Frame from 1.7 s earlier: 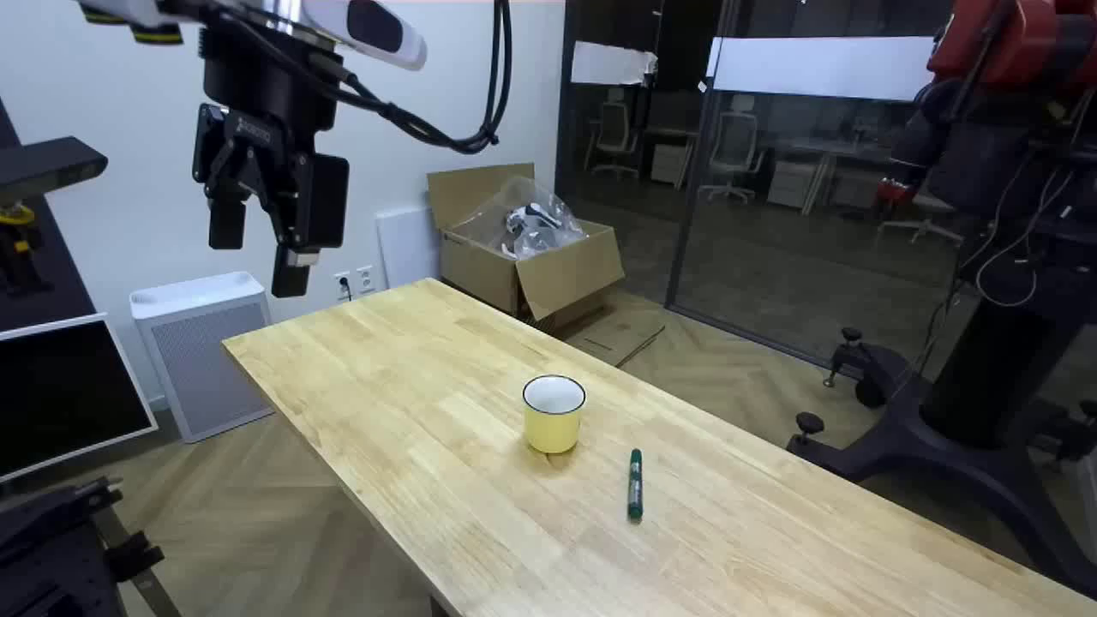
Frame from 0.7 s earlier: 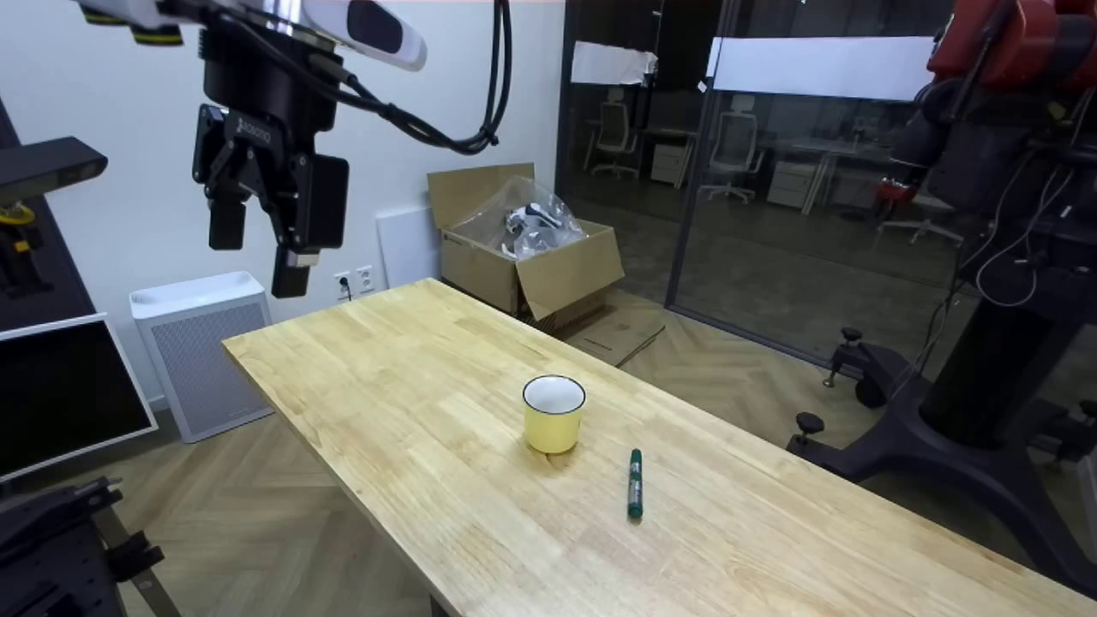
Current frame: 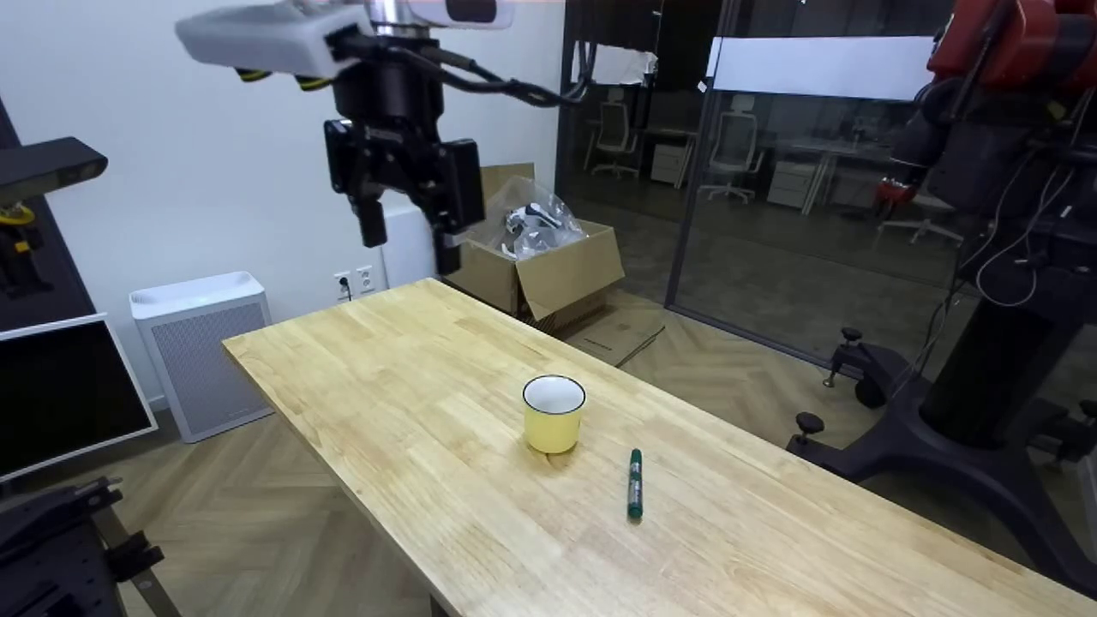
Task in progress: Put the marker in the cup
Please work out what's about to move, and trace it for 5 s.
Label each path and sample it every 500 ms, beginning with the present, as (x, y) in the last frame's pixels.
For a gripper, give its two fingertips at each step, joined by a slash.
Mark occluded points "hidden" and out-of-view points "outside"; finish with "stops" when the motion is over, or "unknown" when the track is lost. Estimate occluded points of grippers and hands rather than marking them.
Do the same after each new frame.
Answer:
gripper: (451, 268)/(383, 243) (534, 274)/(460, 260) (548, 277)/(477, 262) (631, 306)/(564, 293) (684, 362)/(610, 349) (700, 365)/(625, 357) (678, 389)/(613, 393) (662, 419)/(598, 418) (663, 425)/(599, 424) (673, 451)/(607, 444) (680, 468)/(615, 463)

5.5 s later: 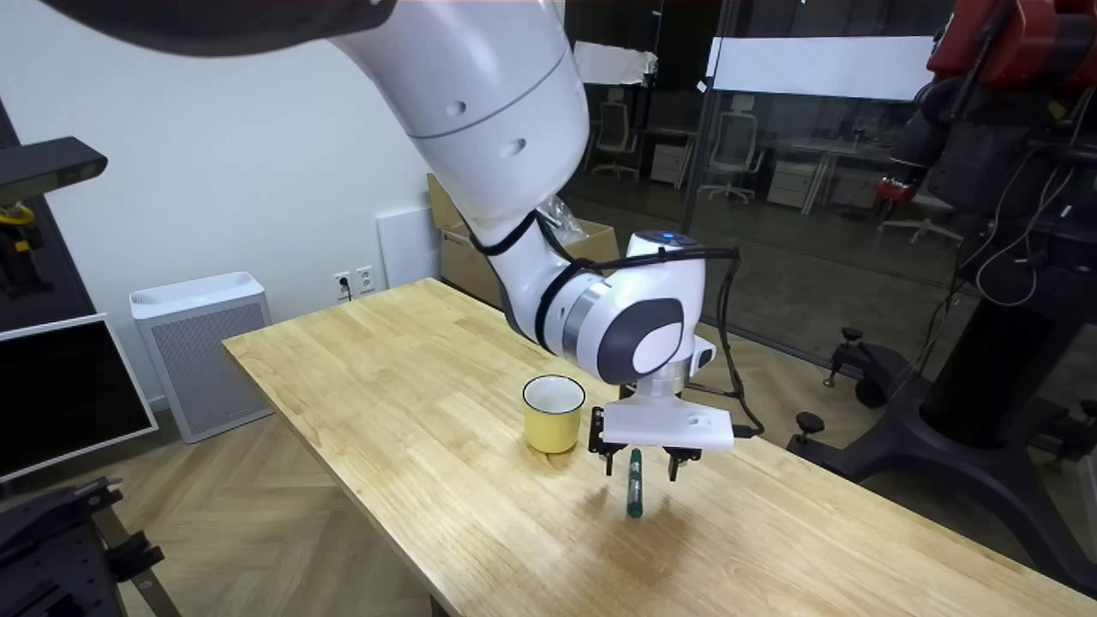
green marker: (634, 483) (639, 483) (641, 471) (643, 457) (620, 397) (593, 353) (569, 333) (581, 341) (575, 350) (571, 352) (566, 352)
gripper: (671, 475)/(612, 471) (659, 482)/(632, 480) (653, 481)/(640, 480) (652, 458)/(639, 458) (626, 411)/(612, 410) (607, 338)/(593, 339) (581, 330)/(568, 329) (590, 339)/(578, 339) (583, 348)/(571, 348) (579, 350)/(567, 350) (573, 349)/(561, 349)

